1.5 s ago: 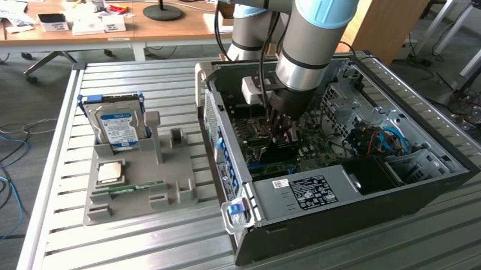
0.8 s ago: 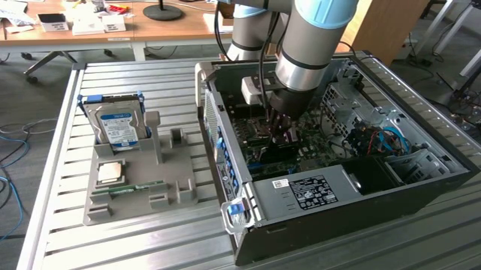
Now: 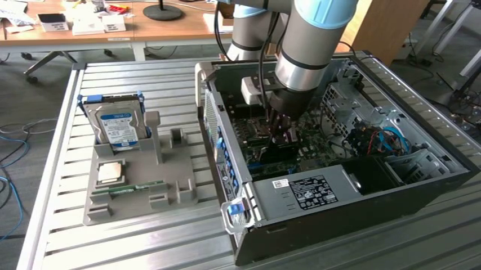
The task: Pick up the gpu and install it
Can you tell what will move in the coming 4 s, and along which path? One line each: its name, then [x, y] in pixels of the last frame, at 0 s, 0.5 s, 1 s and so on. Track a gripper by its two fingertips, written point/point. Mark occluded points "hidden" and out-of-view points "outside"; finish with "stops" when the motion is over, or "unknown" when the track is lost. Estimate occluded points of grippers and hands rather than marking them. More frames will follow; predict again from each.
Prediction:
gripper: [272, 145]/[272, 145] [271, 145]/[272, 145] [272, 143]/[272, 143] [273, 139]/[273, 139] [274, 135]/[275, 135] [276, 128]/[276, 129] [278, 122]/[278, 122] [279, 117]/[279, 118] [279, 117]/[279, 117]

